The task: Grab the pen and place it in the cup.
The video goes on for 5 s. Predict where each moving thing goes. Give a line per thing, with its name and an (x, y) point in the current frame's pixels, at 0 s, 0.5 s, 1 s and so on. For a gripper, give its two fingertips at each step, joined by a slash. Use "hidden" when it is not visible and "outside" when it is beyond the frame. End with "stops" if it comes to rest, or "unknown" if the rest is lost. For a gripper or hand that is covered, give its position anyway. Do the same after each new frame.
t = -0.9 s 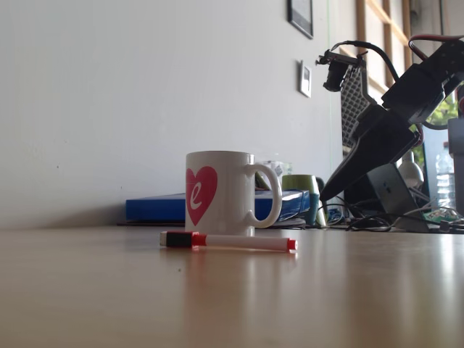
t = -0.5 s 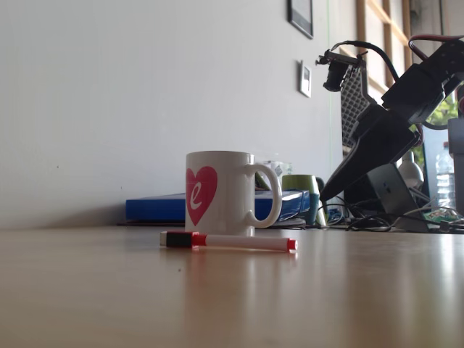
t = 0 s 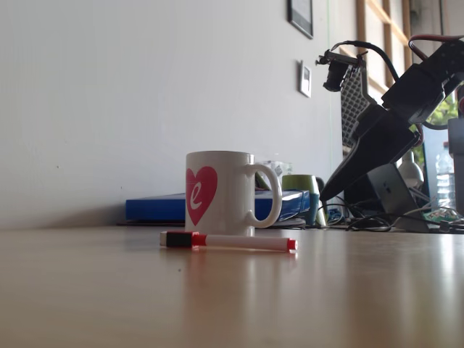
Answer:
red and white marker pen: (228, 241) (228, 241) (228, 241) (228, 241) (228, 241) (228, 241) (228, 241) (228, 241) (226, 242) (218, 219) (208, 161)
gripper: (318, 195)/(318, 195) (318, 195)/(318, 195) (318, 200)/(318, 192) (311, 187)/(304, 179) (226, 134)/(227, 134) (219, 184)/(220, 186) (235, 244)/(239, 243) (243, 254)/(245, 252) (239, 255)/(240, 254) (231, 253)/(231, 252) (177, 98)/(178, 99)

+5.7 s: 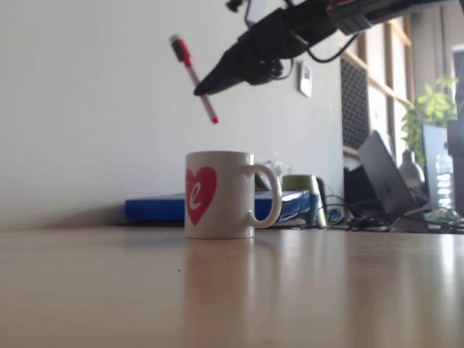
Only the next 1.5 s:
red and white marker pen: (194, 79) (211, 105) (223, 131) (228, 141)
gripper: (197, 95)/(199, 94) (212, 119)/(214, 119) (223, 145)/(225, 145) (229, 160)/(231, 159)

